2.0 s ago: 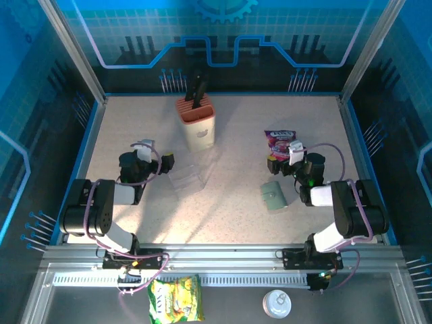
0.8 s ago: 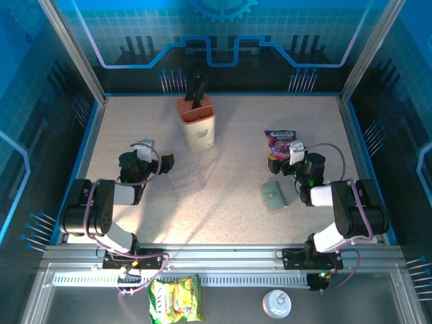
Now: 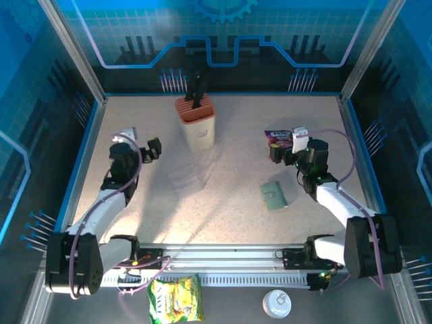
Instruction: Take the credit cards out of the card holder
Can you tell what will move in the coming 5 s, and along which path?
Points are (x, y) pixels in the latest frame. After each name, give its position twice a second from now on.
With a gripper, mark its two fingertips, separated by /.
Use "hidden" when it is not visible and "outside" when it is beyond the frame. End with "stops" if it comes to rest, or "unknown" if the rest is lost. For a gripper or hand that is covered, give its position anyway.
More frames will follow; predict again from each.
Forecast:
clear plastic tray: (186, 181) (186, 181) (186, 181) (186, 181) (186, 181) (190, 181) (214, 167) (233, 157) stops
robot's left gripper: (131, 143)/(154, 139) (140, 164)/(156, 154) (144, 169)/(159, 157) (133, 169)/(148, 157) stops
robot's right gripper: (274, 145)/(296, 139) (254, 151)/(269, 148) (216, 168)/(225, 165) (196, 175)/(202, 173) (196, 180)/(200, 178) (199, 177)/(200, 177) (224, 165)/(224, 165) (247, 156)/(247, 156) (246, 158)/(247, 158) (247, 158)/(251, 158) (253, 155)/(264, 155)

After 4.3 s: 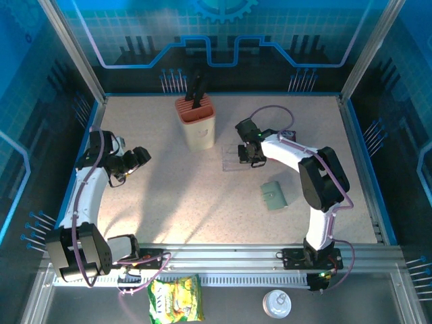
green card holder: (273, 196) (273, 196) (273, 196) (274, 196) (275, 200) (277, 203) (279, 203) (279, 203) (279, 203) (279, 203) (275, 202)
robot's right gripper: (248, 158)/(249, 158) (247, 153)/(254, 153) (266, 172)/(280, 174) (262, 176)/(278, 179) (252, 184)/(267, 185) (244, 204)/(260, 203) (264, 200)/(286, 202) (266, 198)/(289, 203) (268, 198)/(290, 204) (269, 198)/(290, 204) (264, 198)/(282, 202)

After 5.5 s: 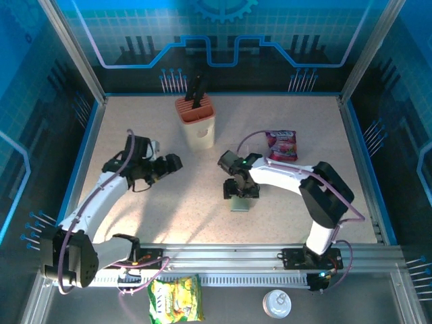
green card holder: (240, 198) (234, 200) (234, 200) (234, 200) (234, 200) (234, 200) (234, 200) (238, 199) (245, 196) (233, 200) (226, 202)
robot's left gripper: (164, 174)/(180, 166) (186, 185)/(200, 177) (214, 191)/(214, 191) (225, 193)/(225, 193) (225, 198)/(225, 198) (225, 198)/(225, 198) (225, 198)/(225, 198) (224, 198)/(224, 198) (220, 199)/(220, 199) (219, 196)/(219, 196) (221, 202)/(221, 202)
robot's right gripper: (231, 196)/(249, 196) (224, 198)/(245, 196) (236, 196)/(247, 195) (235, 200)/(243, 200) (233, 201)/(243, 200) (236, 201)/(241, 200) (239, 199)/(239, 199) (240, 198)/(240, 198) (251, 195)/(251, 195) (234, 200)/(234, 200) (228, 201)/(228, 201)

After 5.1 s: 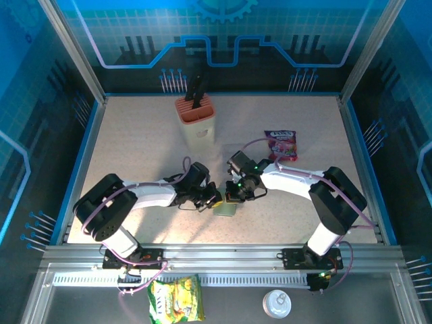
robot's right gripper: (229, 202)/(229, 202) (232, 202)/(232, 202) (246, 203)/(246, 203) (227, 199)/(232, 199) (227, 201)/(233, 200) (226, 201)/(232, 201) (225, 202)/(232, 202) (226, 202)/(232, 201) (228, 202)/(228, 202) (229, 201)/(229, 201) (237, 200)/(237, 200)

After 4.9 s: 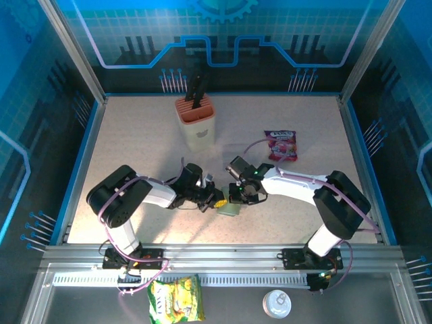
green card holder: (230, 202) (231, 201) (231, 201) (231, 199) (231, 197) (228, 192) (218, 194) (221, 195) (226, 196) stops
robot's left gripper: (225, 204)/(225, 204) (225, 203)/(225, 203) (227, 202)/(227, 202) (220, 201)/(220, 201) (215, 190)/(217, 189) (206, 184)/(208, 182) (202, 186)/(204, 185) (206, 197)/(206, 197) (208, 201)/(208, 201) stops
robot's right gripper: (236, 200)/(236, 200) (248, 202)/(248, 202) (243, 202)/(250, 203) (243, 205)/(247, 205) (243, 199)/(244, 199) (242, 189)/(242, 189) (223, 187)/(223, 187) (246, 192)/(246, 192) (251, 190)/(251, 190) (255, 198)/(255, 197) (256, 192)/(262, 191)

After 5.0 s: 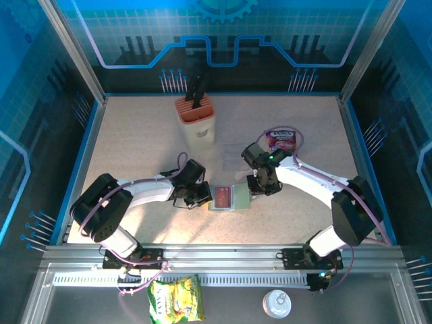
robot's left gripper: (210, 201)/(210, 201) (210, 201)/(210, 201) (210, 201)/(210, 201) (210, 201)/(210, 201) (213, 196)/(213, 196) stops
robot's right gripper: (256, 192)/(262, 191) (231, 193)/(239, 191) (240, 198)/(255, 195) (240, 200)/(257, 198) (239, 197)/(253, 195) (225, 192)/(235, 192) (225, 195)/(230, 195) (225, 196)/(229, 196) (226, 196)/(230, 196) (228, 196)/(232, 196) (228, 197)/(233, 198)

